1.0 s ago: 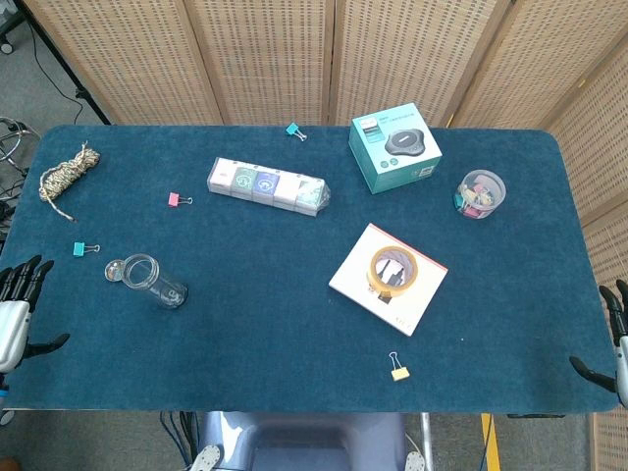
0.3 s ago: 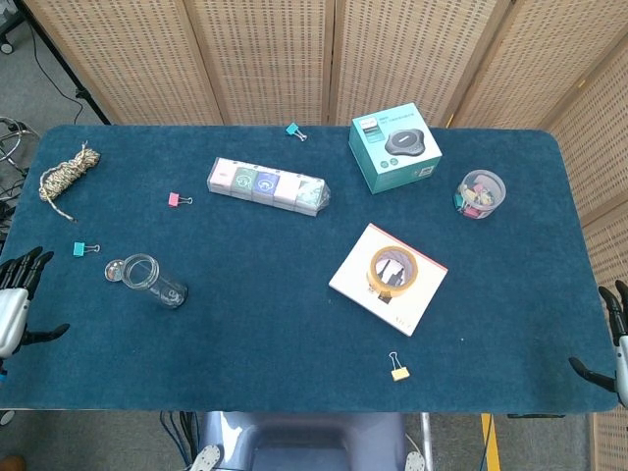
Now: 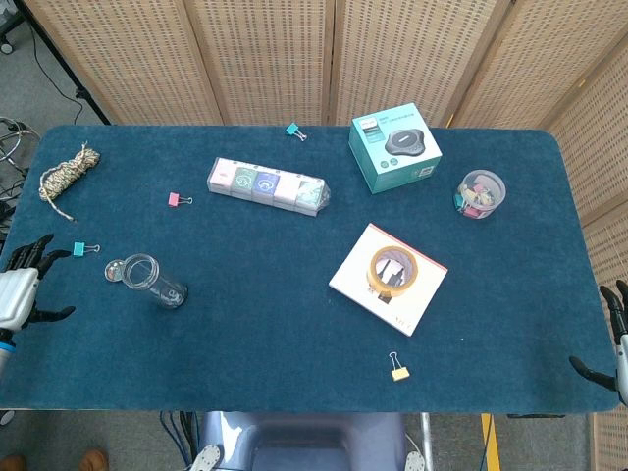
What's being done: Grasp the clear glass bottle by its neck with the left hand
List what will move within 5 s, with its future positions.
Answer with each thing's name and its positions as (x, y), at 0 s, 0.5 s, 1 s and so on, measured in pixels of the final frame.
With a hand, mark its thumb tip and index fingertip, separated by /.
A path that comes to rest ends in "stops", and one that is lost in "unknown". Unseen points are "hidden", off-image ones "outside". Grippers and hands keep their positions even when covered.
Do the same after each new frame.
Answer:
small round metal strainer: (116, 271) (116, 271) (116, 271) (116, 271) (116, 271) (116, 271) (107, 265) (99, 254) (109, 252) (127, 259) (135, 265)
left robot hand: (75, 308)/(71, 253) (102, 287)/(104, 259) (110, 277)/(114, 263) (109, 275)/(112, 264) (110, 275)/(113, 266) (109, 275)/(113, 266) (101, 268)/(104, 261) (93, 256)/(96, 249) (102, 253)/(105, 246) (120, 260)/(124, 254) (130, 266)/(134, 259)

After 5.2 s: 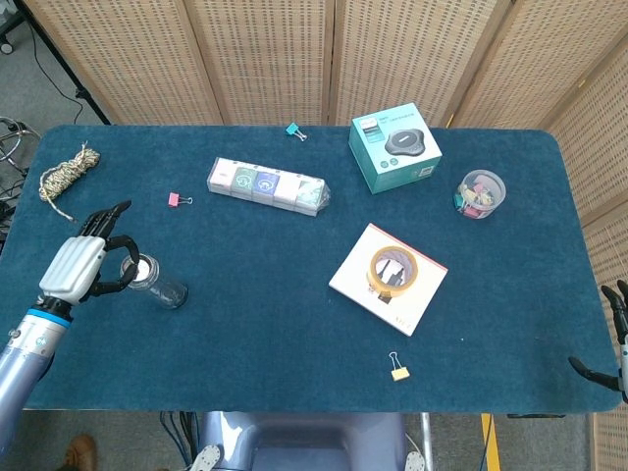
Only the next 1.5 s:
left robot hand: (133, 268)/(137, 261) (130, 266)/(140, 260) (128, 269)/(129, 209) (84, 309)/(64, 233)

